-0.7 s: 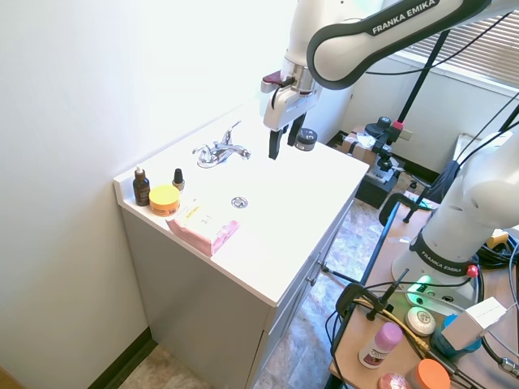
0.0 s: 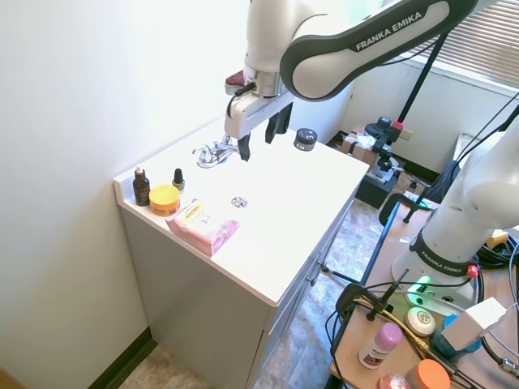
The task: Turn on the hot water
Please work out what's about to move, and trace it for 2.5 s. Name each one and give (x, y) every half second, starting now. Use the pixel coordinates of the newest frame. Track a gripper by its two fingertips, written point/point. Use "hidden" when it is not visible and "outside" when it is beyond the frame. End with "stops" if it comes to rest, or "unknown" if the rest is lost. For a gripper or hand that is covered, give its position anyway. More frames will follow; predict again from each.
robot gripper: (246, 161)/(268, 143) (202, 163)/(231, 148) (183, 161)/(212, 148) (170, 159)/(198, 146) (167, 163)/(195, 151) (187, 170)/(214, 159)

